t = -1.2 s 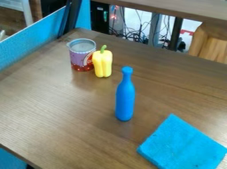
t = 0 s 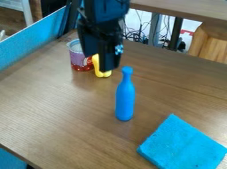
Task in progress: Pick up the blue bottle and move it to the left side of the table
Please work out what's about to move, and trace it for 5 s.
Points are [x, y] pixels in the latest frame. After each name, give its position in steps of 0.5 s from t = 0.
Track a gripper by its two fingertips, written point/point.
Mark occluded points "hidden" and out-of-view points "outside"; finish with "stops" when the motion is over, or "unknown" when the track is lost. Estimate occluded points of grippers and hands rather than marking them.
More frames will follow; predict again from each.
blue bottle: [125, 96] [125, 96] [125, 96] [126, 98] [128, 100] [129, 102] stops
black robot gripper: [92, 55]/[109, 70] [108, 65]/[125, 82] [123, 69]/[140, 85] [125, 67]/[137, 77] [128, 64]/[134, 68] [123, 62]/[134, 70] [115, 66]/[132, 81] [114, 74]/[131, 90] [116, 73]/[133, 88] [120, 76]/[134, 87] [127, 82]/[135, 87]

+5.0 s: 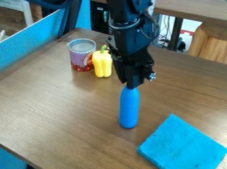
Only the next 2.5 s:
blue bottle: [130, 102] [112, 50] [60, 31] [13, 41] [10, 53] [15, 61]
black robot gripper: [127, 82]/[135, 87] [107, 27]/[114, 31] [55, 10]/[61, 13] [8, 22]/[12, 25] [1, 35]/[5, 38] [1, 44]/[6, 48]

